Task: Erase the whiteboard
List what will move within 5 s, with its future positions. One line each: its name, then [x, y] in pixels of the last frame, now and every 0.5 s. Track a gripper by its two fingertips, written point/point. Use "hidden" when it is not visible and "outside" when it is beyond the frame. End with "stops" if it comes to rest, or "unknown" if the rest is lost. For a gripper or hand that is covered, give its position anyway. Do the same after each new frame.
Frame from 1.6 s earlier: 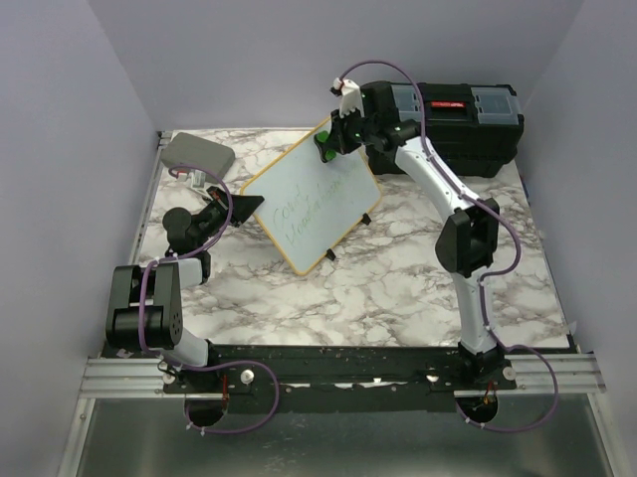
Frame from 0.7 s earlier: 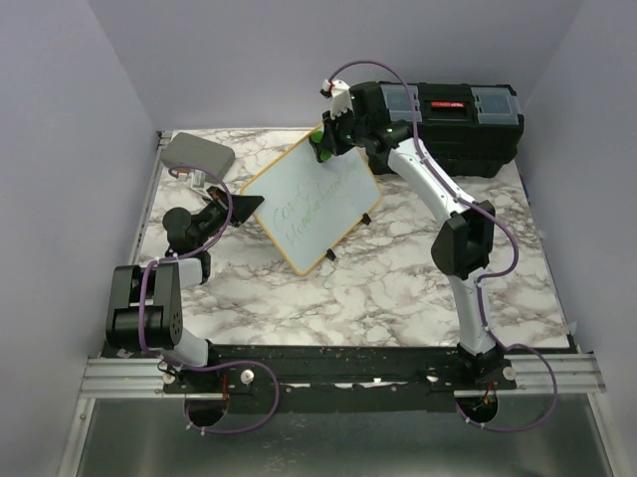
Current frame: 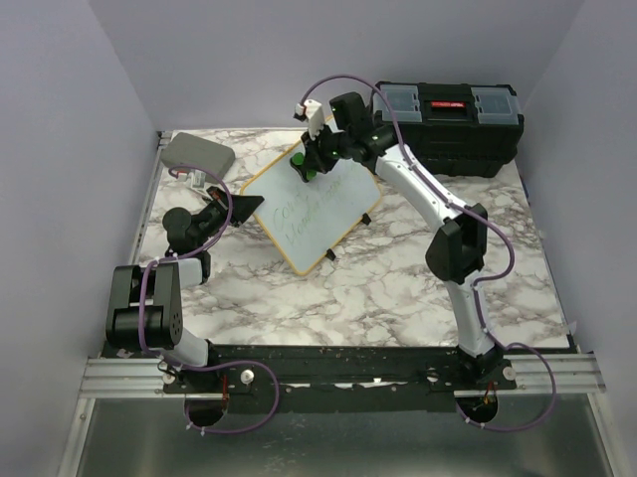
green and black eraser: [303, 167] [322, 152] [342, 137] [340, 139] [340, 136] [338, 134] [330, 143] [336, 143] [325, 164] [311, 193] [307, 193]
robot's right gripper: [302, 167]/[303, 166] [321, 162]/[322, 161] [347, 134]/[348, 134] [333, 139]/[334, 139] [335, 133]/[336, 133] [337, 136]/[338, 136] [334, 139]/[335, 139] [335, 144]/[335, 144] [327, 162]/[327, 161] [313, 190]/[314, 190] [305, 199]/[305, 198]

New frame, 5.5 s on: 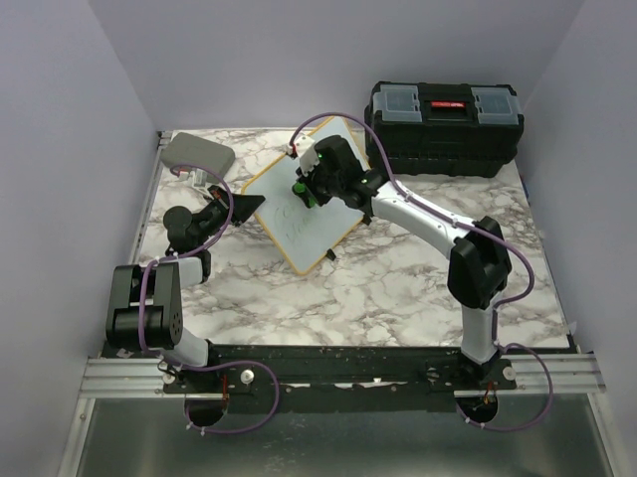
green and black eraser: [304, 194] [306, 193] [305, 193] [302, 197] [310, 203] [310, 206] [307, 210] [309, 208] [306, 210] [303, 213] [301, 210]
robot's right gripper: [308, 190]/[309, 189] [311, 188]/[311, 187] [302, 196]/[303, 196] [306, 193]/[306, 192] [309, 196]/[309, 196] [321, 193]/[321, 192] [309, 209]/[309, 208] [311, 204]/[312, 204] [304, 210]/[305, 210] stops

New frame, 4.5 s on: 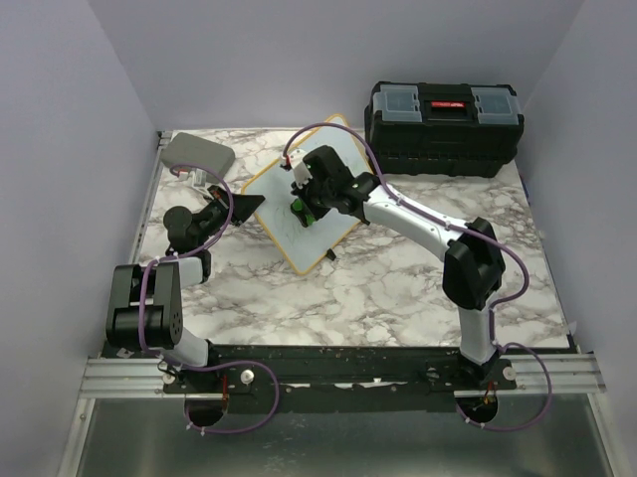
green and black eraser: [303, 213] [301, 210] [300, 206] [291, 213] [294, 210] [292, 208] [285, 206] [283, 214] [284, 224] [284, 234] [284, 232]
robot's right gripper: [306, 208]/[307, 207] [303, 208]/[303, 207] [300, 205]/[301, 204] [293, 211]/[294, 210] [300, 205]/[300, 204] [284, 220]/[284, 219] [286, 201]/[286, 201] [286, 224]/[286, 223] [288, 214]/[288, 213] [287, 232]/[288, 231] [291, 223]/[291, 222]

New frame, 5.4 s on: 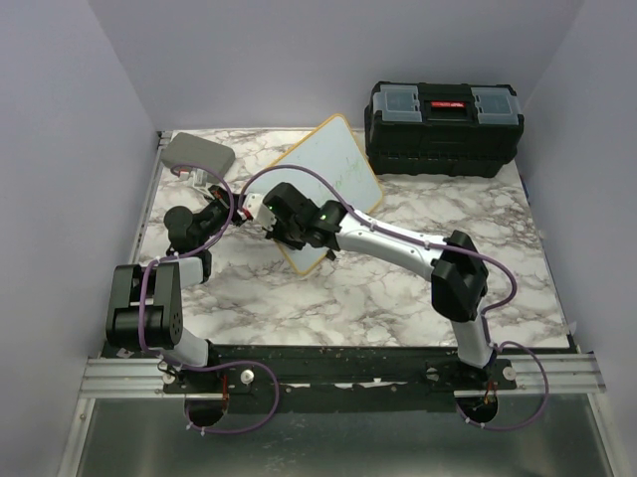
green and black eraser: [285, 236] [289, 232] [293, 228] [309, 226] [306, 240] [301, 233] [295, 247] [299, 237] [297, 240] [298, 243] [308, 234]
robot's right gripper: [289, 234]/[289, 233] [296, 212]/[296, 211] [297, 222]/[297, 221] [312, 223]/[313, 222] [308, 237]/[309, 237] [305, 229]/[306, 228] [297, 245]/[297, 244] [305, 229]/[306, 229] [302, 234]/[302, 234] [298, 244]/[298, 243] [319, 223]/[320, 223]

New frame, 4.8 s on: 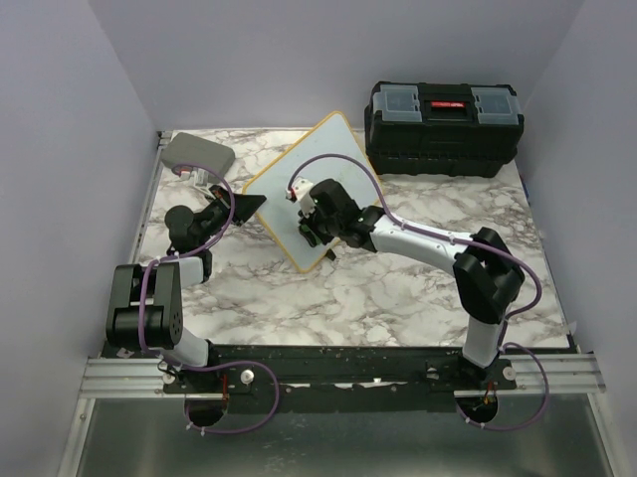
green and black eraser: [309, 234] [307, 234] [307, 234] [307, 234] [308, 233] [308, 232] [311, 229] [314, 227] [318, 200] [320, 206] [318, 215]
robot's right gripper: [314, 228]/[314, 228] [315, 227]/[316, 226] [310, 229]/[310, 229] [314, 225]/[314, 224] [309, 231]/[309, 230] [310, 229]/[311, 228] [315, 224]/[315, 224] [316, 224]/[316, 224] [319, 193]/[319, 192] [324, 204]/[325, 204] [318, 218]/[319, 217]

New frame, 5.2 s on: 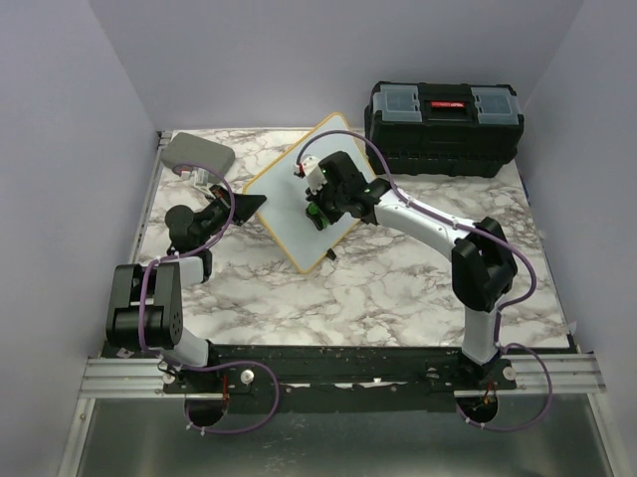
green and black eraser: [317, 216] [317, 213] [319, 211] [321, 210] [312, 214] [323, 204] [320, 217] [320, 208] [320, 200] stops
robot's right gripper: [321, 212]/[321, 212] [320, 210]/[320, 209] [322, 207]/[323, 207] [324, 208]/[324, 207] [314, 211]/[315, 211] [327, 202]/[328, 201] [323, 214]/[323, 213] [327, 186]/[328, 186] [320, 199]/[320, 199] [328, 190]/[328, 190] [324, 202]/[325, 201]

